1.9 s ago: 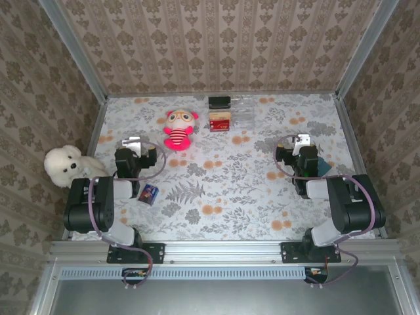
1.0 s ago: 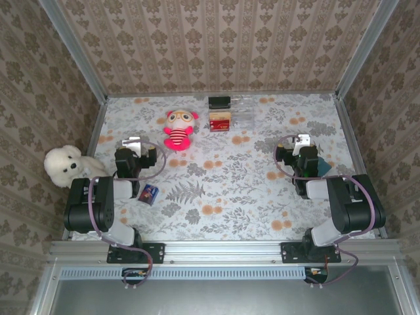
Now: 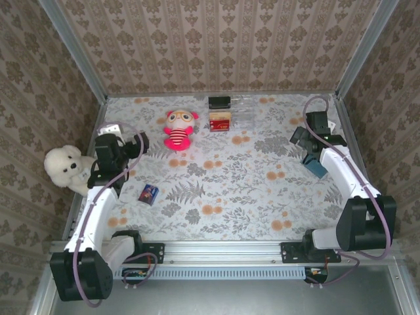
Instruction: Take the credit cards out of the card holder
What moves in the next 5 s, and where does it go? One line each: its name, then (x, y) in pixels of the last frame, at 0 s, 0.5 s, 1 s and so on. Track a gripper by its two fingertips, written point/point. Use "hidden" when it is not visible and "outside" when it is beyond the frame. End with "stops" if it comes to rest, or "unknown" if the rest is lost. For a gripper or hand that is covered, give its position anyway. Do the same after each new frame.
teal card holder: (316, 165) (315, 165) (306, 164) (298, 163) (285, 165) (278, 167) (267, 167) (253, 166) (252, 164) (251, 162) (244, 165)
robot's left gripper: (117, 142)/(140, 135) (121, 147)/(143, 140) (127, 148)/(148, 141) (142, 142)/(163, 137) (174, 151)/(194, 147) (185, 153)/(204, 148) (194, 159)/(212, 154) (218, 161)/(232, 156) (222, 162)/(234, 158) (228, 165)/(237, 162) (228, 165)/(235, 162)
robot's right gripper: (300, 138)/(323, 150) (311, 152)/(328, 168) (309, 153)/(326, 166) (292, 151)/(308, 164) (278, 151)/(296, 162) (275, 155)/(292, 164) (264, 164)/(277, 171) (254, 170)/(264, 174) (254, 166)/(265, 170) (251, 159)/(261, 162) (244, 163)/(253, 165)

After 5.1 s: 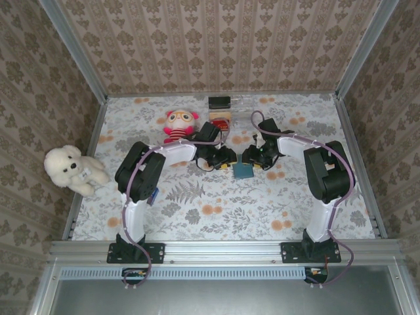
teal card holder: (243, 166) (241, 166) (240, 165) (238, 162) (236, 164) (234, 166) (233, 168) (231, 170) (226, 170) (223, 170) (226, 170)
robot's left gripper: (229, 165)/(235, 162) (230, 168)/(235, 165) (231, 165)/(232, 164) (230, 160)/(231, 160) (229, 162)/(229, 162) (225, 166)/(225, 166) (225, 166)/(225, 166) (211, 167)/(221, 163) (185, 154)/(204, 146) (179, 161)/(197, 153) (199, 167)/(214, 162)
robot's right gripper: (243, 163)/(252, 165) (241, 163)/(249, 166) (241, 163)/(250, 166) (237, 162)/(248, 166) (237, 166)/(248, 168) (249, 165)/(258, 167) (246, 166)/(251, 167) (245, 165)/(246, 165) (231, 160)/(232, 160) (228, 158)/(229, 158) (251, 165)/(252, 165)

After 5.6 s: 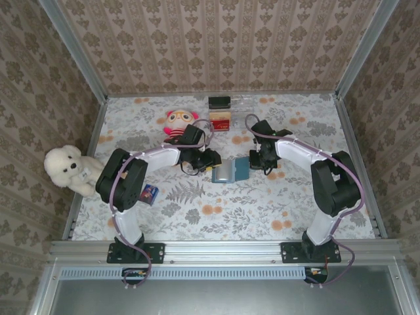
robot's left gripper: (214, 167)/(220, 164) (217, 167)/(223, 164) (219, 168)/(227, 164) (226, 169)/(235, 165) (232, 169)/(239, 166) (233, 169)/(237, 167) (233, 169)/(237, 167) (233, 167)/(237, 165) (228, 162)/(234, 159) (224, 169)/(227, 168) (224, 171)/(225, 170)
robot's right gripper: (255, 168)/(256, 168) (255, 169)/(256, 169) (255, 170)/(256, 170) (254, 170)/(255, 170) (255, 169)/(258, 169) (254, 158)/(260, 160) (238, 171)/(244, 171) (233, 172)/(239, 173) (237, 175)/(242, 175) (242, 172)/(249, 173) (249, 164)/(258, 166)

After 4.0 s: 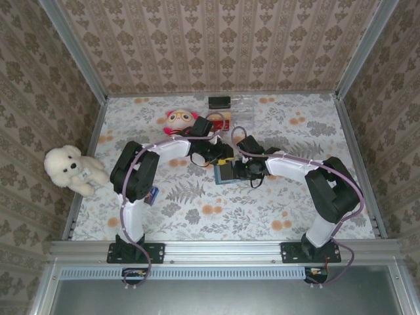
robot's left gripper: (228, 162)/(234, 158) (224, 169)/(227, 168) (224, 171)/(225, 170) (223, 171)/(225, 170) (223, 171)/(225, 170) (223, 171)/(225, 170) (218, 166)/(223, 164) (216, 174)/(219, 173) stops
robot's right gripper: (237, 175)/(242, 175) (242, 172)/(249, 173) (249, 164)/(258, 166) (243, 163)/(255, 164) (235, 166)/(244, 165) (243, 164)/(246, 164) (243, 171)/(243, 171) (242, 178)/(243, 178) (241, 175)/(246, 174) (231, 168)/(234, 168) (228, 172)/(231, 173)

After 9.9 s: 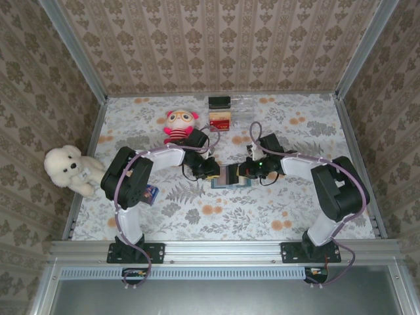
black credit card: (233, 174) (233, 163) (232, 153) (232, 136) (232, 132) (228, 131) (207, 120) stops
robot's left gripper: (215, 177)/(218, 176) (216, 173)/(221, 171) (214, 161)/(224, 154) (223, 147)/(228, 139) (226, 139)/(227, 136) (223, 135)/(223, 135) (202, 124)/(202, 124) (200, 119)/(200, 119) stops
robot's right gripper: (238, 174)/(238, 174) (242, 169)/(242, 170) (240, 159)/(240, 159) (238, 138)/(238, 138) (238, 134)/(238, 134) (237, 135)/(241, 144) (244, 136)/(257, 146) (244, 131)/(254, 141) (247, 123)/(254, 131) (251, 125)/(256, 131) (254, 129)/(258, 133)

